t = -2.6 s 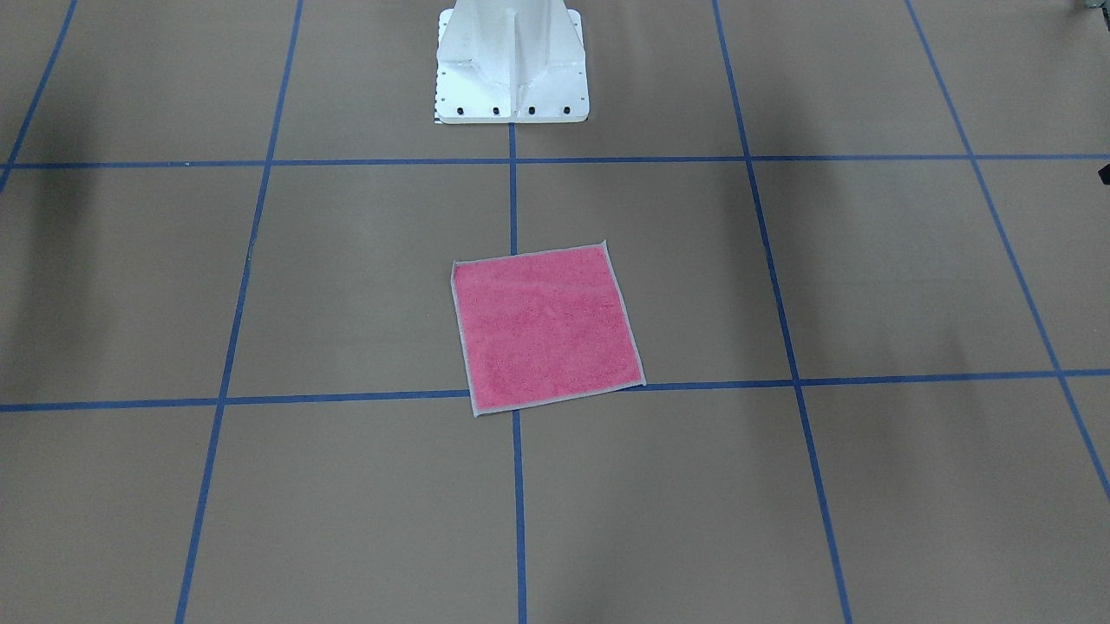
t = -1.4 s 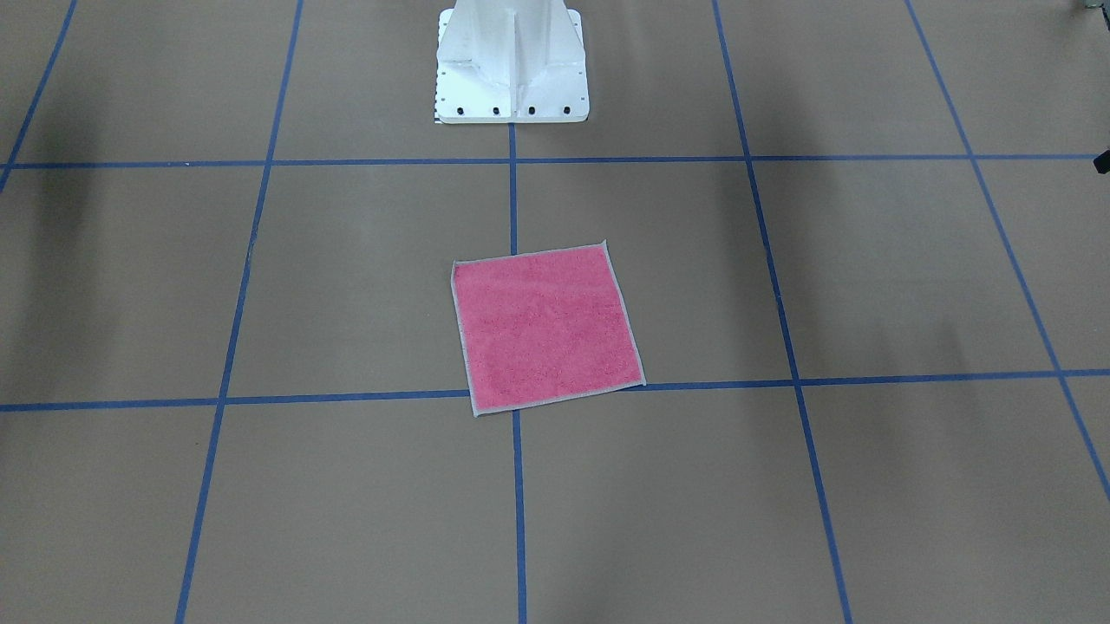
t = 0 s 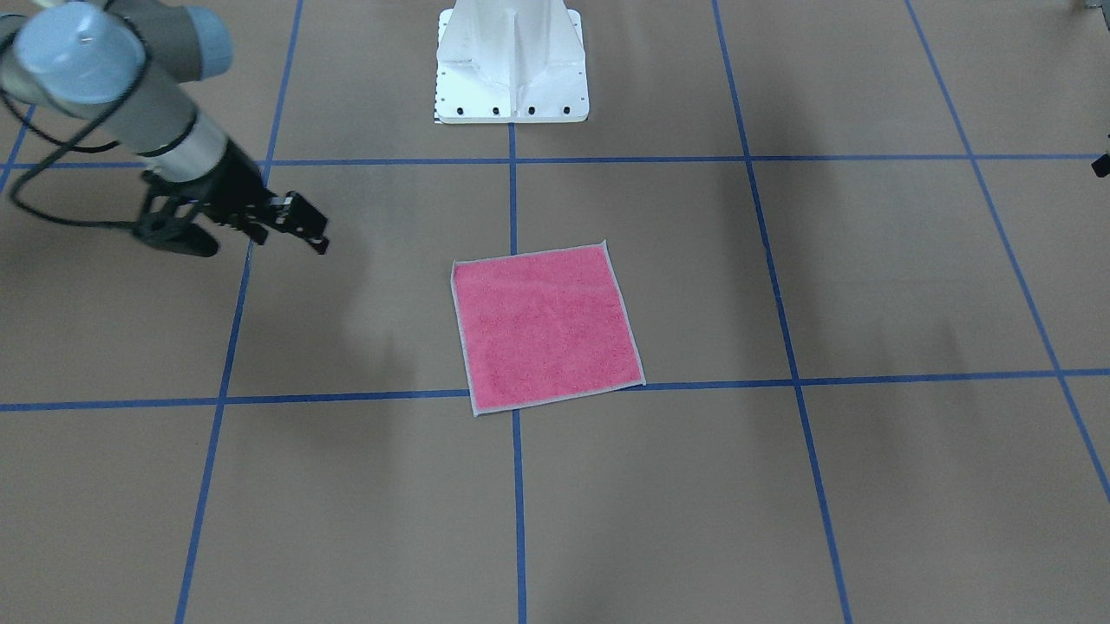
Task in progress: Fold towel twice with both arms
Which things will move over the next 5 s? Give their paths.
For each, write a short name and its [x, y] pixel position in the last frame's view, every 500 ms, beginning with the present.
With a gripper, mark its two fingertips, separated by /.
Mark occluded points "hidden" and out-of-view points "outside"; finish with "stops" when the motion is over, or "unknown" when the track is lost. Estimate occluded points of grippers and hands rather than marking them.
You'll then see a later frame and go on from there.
pink and grey towel: [546, 328] [546, 328] [546, 328] [546, 328] [546, 328] [546, 328] [546, 328] [545, 327] [541, 324] [538, 322] [529, 313]
robot's left gripper: outside/[1096, 173] outside/[1097, 177] outside/[1090, 184] [1077, 218]/[1024, 216] [1055, 221]/[1004, 220] [1054, 222]/[1003, 220] [1054, 222]/[1003, 221] [1054, 222]/[1003, 221] [1053, 222]/[1002, 221] [1003, 241]/[953, 244] [873, 266]/[824, 277]
robot's right gripper: [320, 249]/[265, 241] [457, 238]/[406, 226] [491, 260]/[448, 245] [486, 276]/[449, 261] [477, 276]/[450, 264] [472, 273]/[453, 265] [467, 271]/[456, 267] [464, 273]/[455, 269] [459, 272]/[456, 270] [450, 266]/[450, 266] [437, 250]/[437, 250]

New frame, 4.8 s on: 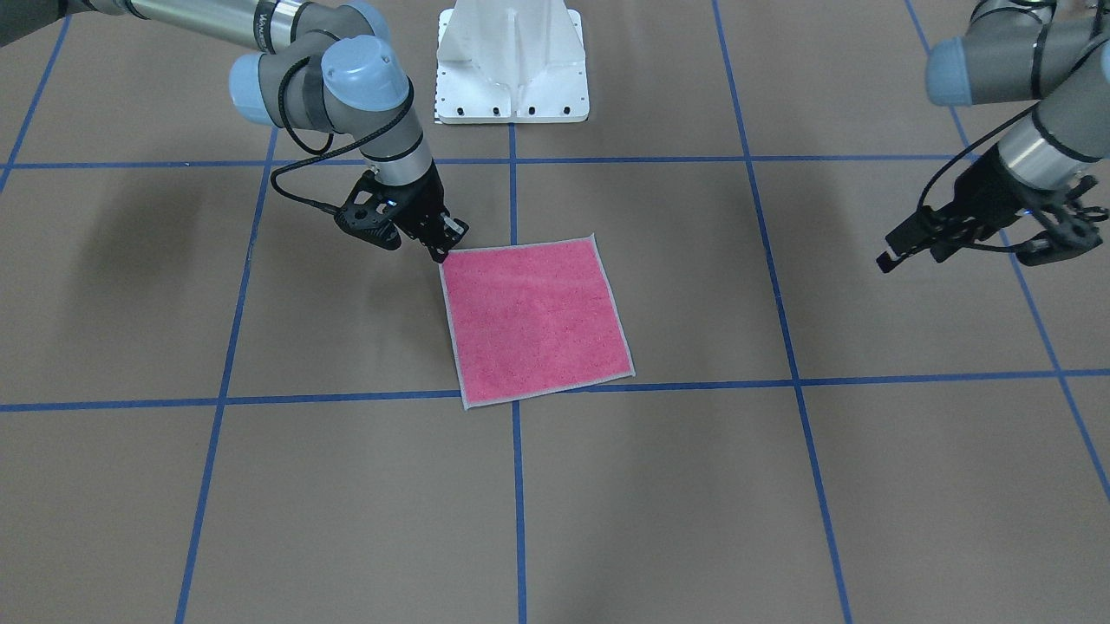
pink and grey towel: [536, 321] [520, 303] [515, 297] [512, 291] stops
robot's left gripper: [929, 260]/[879, 268] [801, 266]/[753, 279] [678, 242]/[631, 256] [626, 225]/[583, 238] [607, 216]/[569, 227] [597, 214]/[565, 223] [594, 218]/[566, 227] [588, 222]/[565, 229] [585, 224]/[566, 230] [574, 226]/[574, 226] [572, 224]/[572, 224]
robot's right gripper: [443, 259]/[443, 259] [439, 235]/[439, 235] [442, 220]/[441, 220] stops

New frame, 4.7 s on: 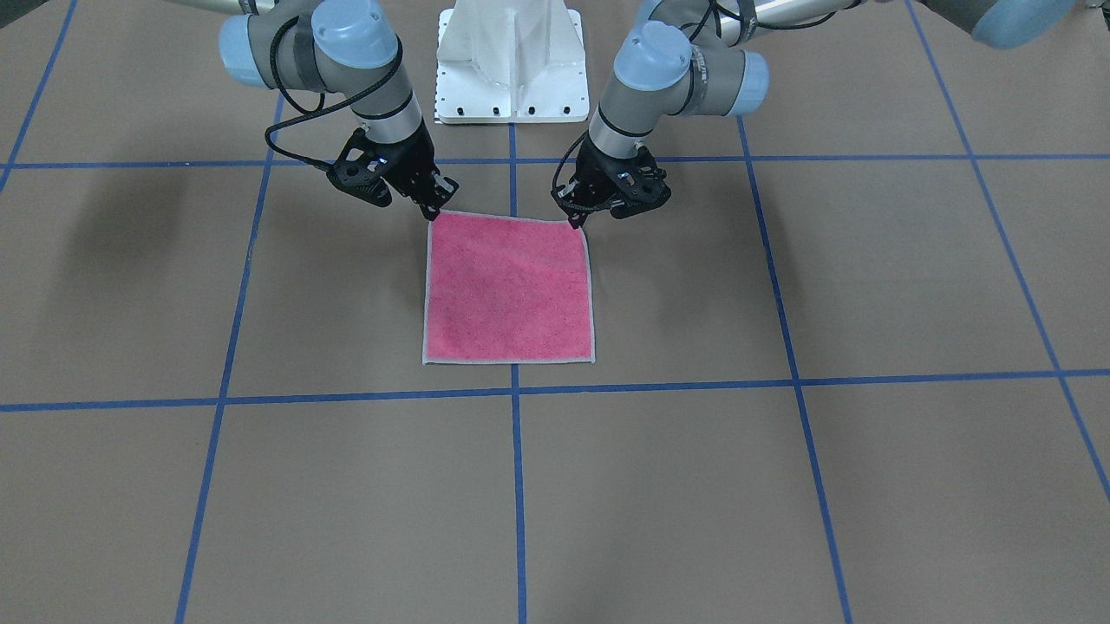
pink and grey towel: [508, 289] [507, 286] [506, 283] [505, 284] [505, 294] [506, 304] [507, 313] stops
robot's left gripper: [573, 226]/[573, 226] [571, 223]/[571, 223] [564, 211]/[564, 211] [559, 204]/[559, 204] [570, 225]/[570, 225] [573, 254]/[573, 254] [580, 281]/[580, 281] [582, 298]/[582, 298] [585, 304]/[585, 304] stops
robot's right gripper: [436, 217]/[435, 217] [434, 218]/[433, 218] [430, 214]/[429, 214] [428, 214]/[427, 213] [424, 245]/[424, 245] [423, 271]/[422, 271] [423, 291]/[423, 291] [425, 304]/[425, 304] [424, 310]/[423, 310] [425, 313]/[424, 312] [430, 320]/[430, 320]

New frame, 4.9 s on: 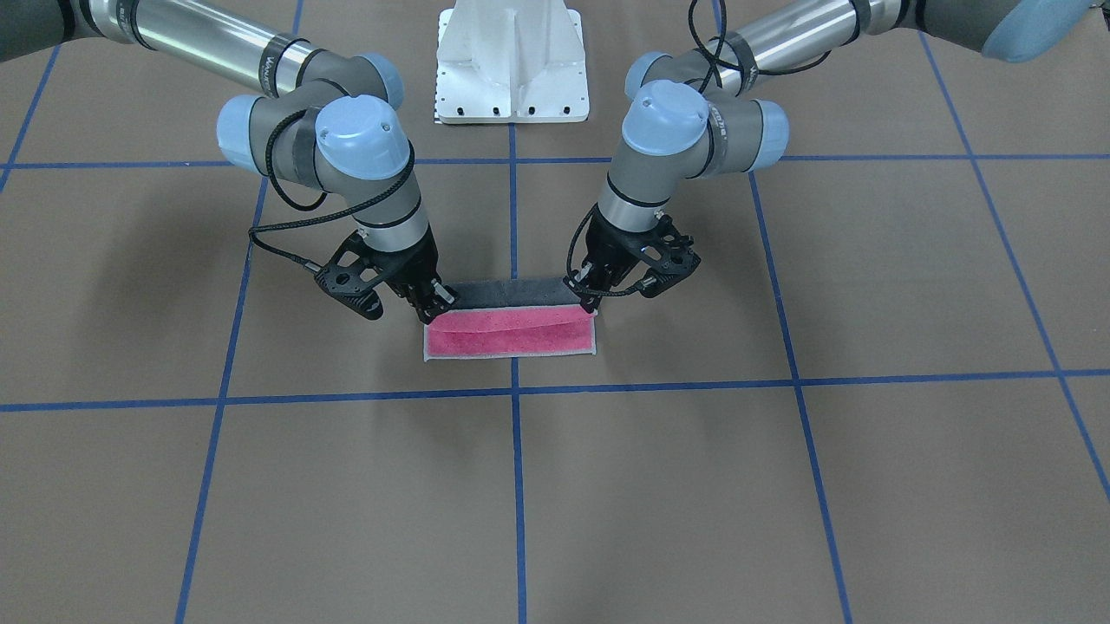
pink and grey towel: [508, 319] [509, 320] [510, 320] [512, 321] [512, 321] [512, 321] [512, 321] [512, 320] [508, 313] [495, 294] [490, 270]
robot's left gripper: [587, 309]/[587, 309] [587, 313]/[587, 313] [611, 326]/[584, 343] [617, 318]/[573, 343] [615, 314]/[571, 338] [615, 314]/[571, 338] [617, 314]/[572, 338] [617, 312]/[573, 335] [617, 310]/[573, 334] [616, 299]/[571, 321] [612, 289]/[567, 310]
robot's right gripper: [431, 319]/[430, 319] [428, 323]/[427, 323] [442, 341]/[411, 321] [449, 338]/[403, 307] [446, 307]/[412, 277] [438, 304]/[418, 282] [438, 302]/[423, 285] [433, 294]/[431, 292] [436, 290]/[436, 290] [428, 234]/[427, 234] [448, 183]/[448, 183]

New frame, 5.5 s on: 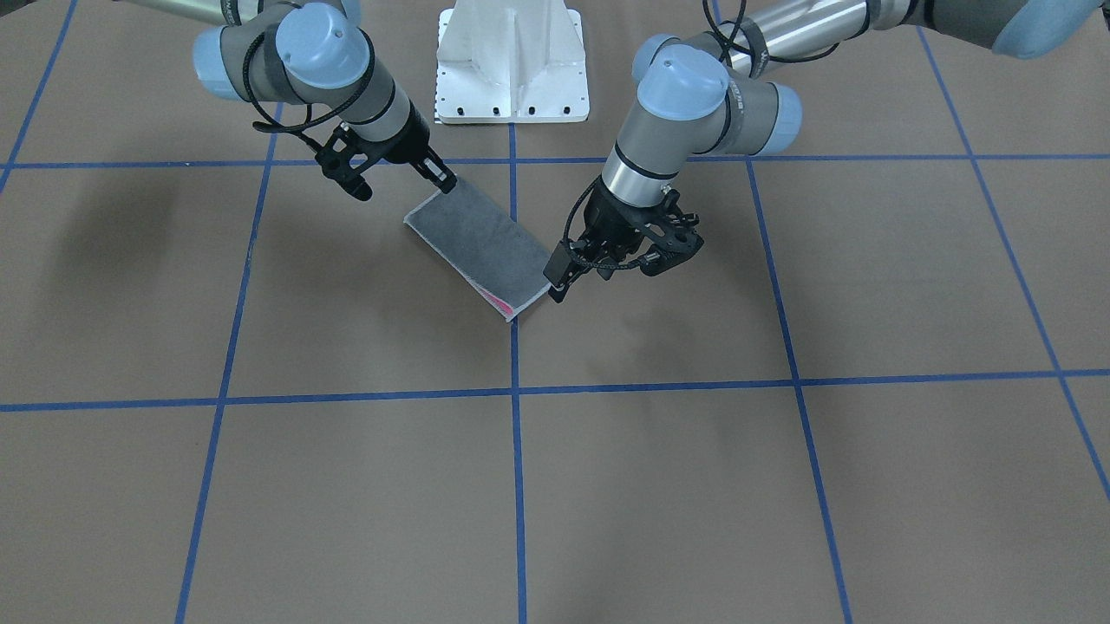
robot's left gripper: [600, 278]/[555, 298] [592, 262]/[548, 278] [585, 256]/[547, 268] [575, 261]/[549, 269] [574, 264]/[550, 271] [571, 266]/[549, 273] [568, 270]/[549, 275] [563, 274]/[552, 276] stops
robot's right gripper: [451, 189]/[437, 176] [431, 231]/[394, 198] [417, 254]/[378, 221] [415, 260]/[376, 227] stops

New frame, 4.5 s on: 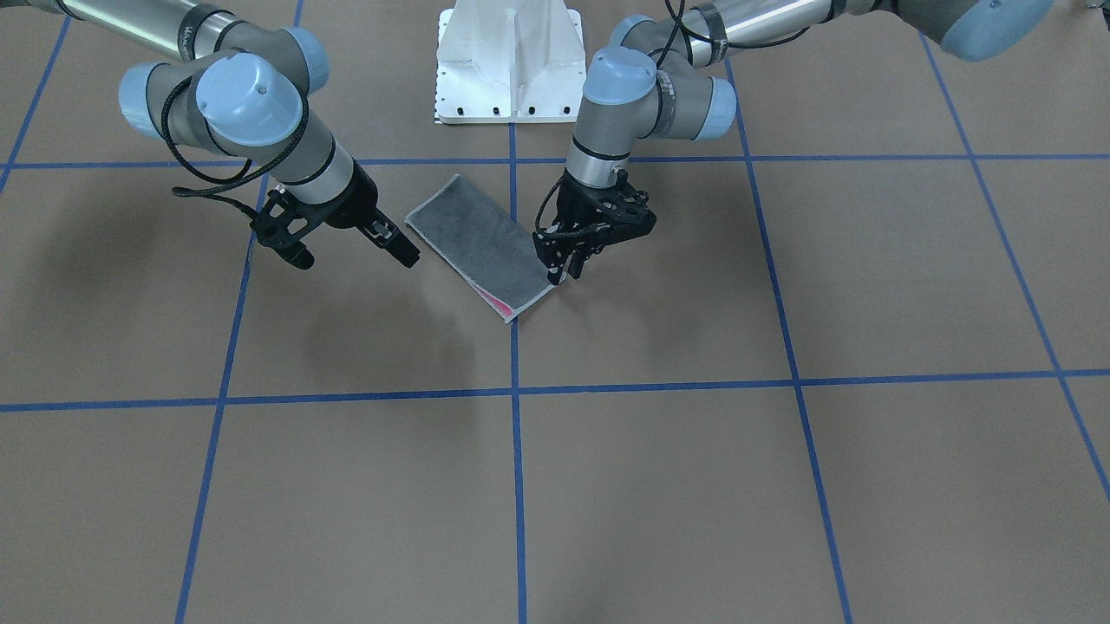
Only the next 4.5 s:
pink and grey towel: [486, 248] [485, 249] [484, 251] [488, 268] [492, 284] [493, 296] [494, 307] stops
robot's left gripper: [571, 277]/[552, 283] [567, 279]/[551, 283] [558, 284]/[558, 284] [556, 300]/[556, 300] [535, 342]/[534, 342] [522, 379]/[522, 379] [525, 381]/[503, 387] [553, 335]/[498, 344] [621, 287]/[571, 293] [648, 262]/[601, 268]
robot's right gripper: [414, 262]/[375, 228] [413, 262]/[375, 228] [413, 262]/[375, 228] [412, 263]/[373, 229] [399, 277]/[361, 243] [392, 286]/[354, 251] [393, 287]/[356, 253] [416, 282]/[377, 251] [452, 267]/[416, 236] [465, 262]/[436, 227]

